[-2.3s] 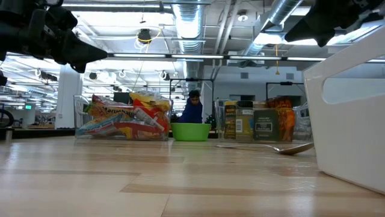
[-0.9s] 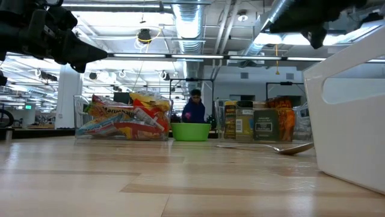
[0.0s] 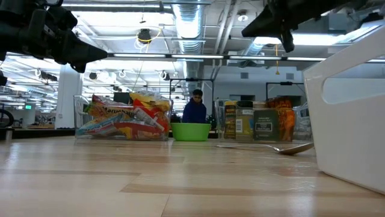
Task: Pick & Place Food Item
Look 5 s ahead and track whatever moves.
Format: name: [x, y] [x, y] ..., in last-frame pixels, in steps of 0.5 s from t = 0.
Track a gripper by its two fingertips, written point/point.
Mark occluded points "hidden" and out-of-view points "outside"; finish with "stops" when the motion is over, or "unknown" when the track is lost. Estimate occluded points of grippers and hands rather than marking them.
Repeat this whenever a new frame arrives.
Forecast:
robot's right gripper: [243, 33]/[243, 33] [234, 65]/[234, 65] [256, 107]/[256, 107] [258, 125]/[258, 125] [259, 125]/[259, 125] [255, 126]/[259, 127] [256, 137]/[261, 137] [255, 137]/[259, 137] [255, 143]/[259, 143] [256, 150]/[260, 149] [259, 150]/[259, 150]

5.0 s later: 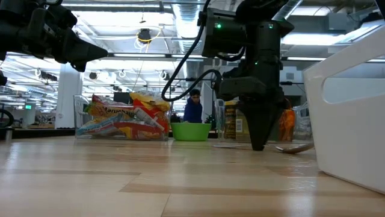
metal spoon: [266, 148] [250, 113] [234, 78] [221, 49] [237, 39] [298, 20] [354, 13] hidden hidden hidden hidden
robot's right gripper: [259, 150]/[259, 150] [260, 131]/[261, 131] [232, 75]/[232, 75] [216, 51]/[216, 52] [224, 44]/[223, 45] [276, 21]/[273, 23] [373, 2]/[368, 4] outside outside outside outside

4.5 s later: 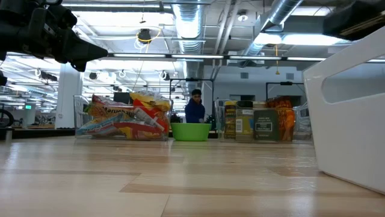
robot's right gripper: outside outside outside outside outside outside outside outside/[377, 23] outside/[288, 6] [264, 22]/[263, 23] [251, 16]/[251, 16]

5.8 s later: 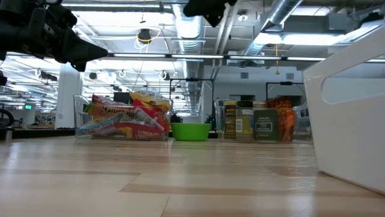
robot's right gripper: [189, 12]/[189, 12] [194, 8]/[194, 8] outside [283, 5]/[283, 5] [306, 12]/[306, 12] [322, 10]/[322, 10] [322, 10]/[322, 10] [312, 22]/[312, 22] [308, 39]/[308, 39] [307, 56]/[307, 56] [307, 59]/[307, 59]

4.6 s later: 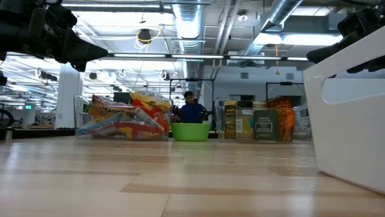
robot's left gripper: [107, 53]/[107, 53] [107, 53]/[107, 53] [107, 53]/[107, 53] [107, 53]/[107, 53] [109, 42]/[109, 42] [109, 33]/[109, 33] [109, 31]/[109, 31] [109, 28]/[109, 28] [109, 37]/[109, 37] [110, 40]/[110, 40] [109, 44]/[109, 44]

